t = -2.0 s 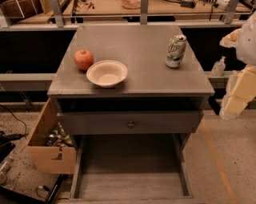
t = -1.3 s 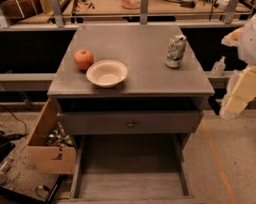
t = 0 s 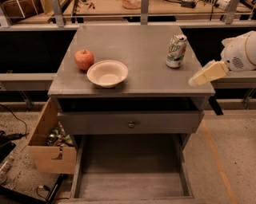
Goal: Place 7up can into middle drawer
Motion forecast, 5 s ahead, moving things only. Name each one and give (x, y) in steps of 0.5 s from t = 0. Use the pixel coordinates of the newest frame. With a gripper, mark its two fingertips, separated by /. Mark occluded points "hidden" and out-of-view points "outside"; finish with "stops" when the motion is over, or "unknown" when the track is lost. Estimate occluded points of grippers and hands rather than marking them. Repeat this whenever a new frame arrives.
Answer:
robot gripper: (191, 83)/(222, 42) (183, 78)/(215, 47) (178, 75)/(210, 49) (175, 74)/(207, 49) (171, 69)/(201, 47) (167, 64)/(192, 44) (165, 58)/(180, 42) (165, 53)/(174, 43) (165, 51)/(171, 43) (164, 51)/(170, 43) (167, 49)/(173, 41)

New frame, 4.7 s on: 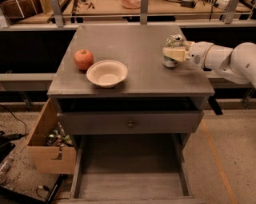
7up can: (173, 51) (178, 47) (187, 50) (199, 56) (209, 67) (218, 77) (222, 87) (218, 97) (204, 108) (200, 115) (200, 129)
robot gripper: (164, 51)/(170, 43) (169, 49)/(175, 40) (177, 52)/(185, 42) (189, 59)/(197, 47) (200, 72)/(208, 57) (209, 83)/(218, 67) (213, 92)/(221, 76) (209, 102)/(217, 86) (197, 114)/(204, 99) (194, 120)/(200, 105) (193, 135)/(199, 119)

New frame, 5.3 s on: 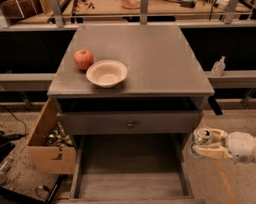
7up can: (200, 142) (187, 155) (175, 159) (166, 160) (151, 160) (138, 161) (126, 161) (118, 162) (110, 165) (105, 168) (103, 169)
robot gripper: (192, 148)/(198, 132) (180, 162)/(184, 144) (169, 167)/(173, 149) (159, 168)/(163, 150) (144, 169)/(148, 150) (131, 170)/(134, 152) (120, 169)/(123, 153) (111, 170)/(115, 154) (105, 173)/(107, 157) (100, 175)/(102, 159) (98, 176)/(100, 161)

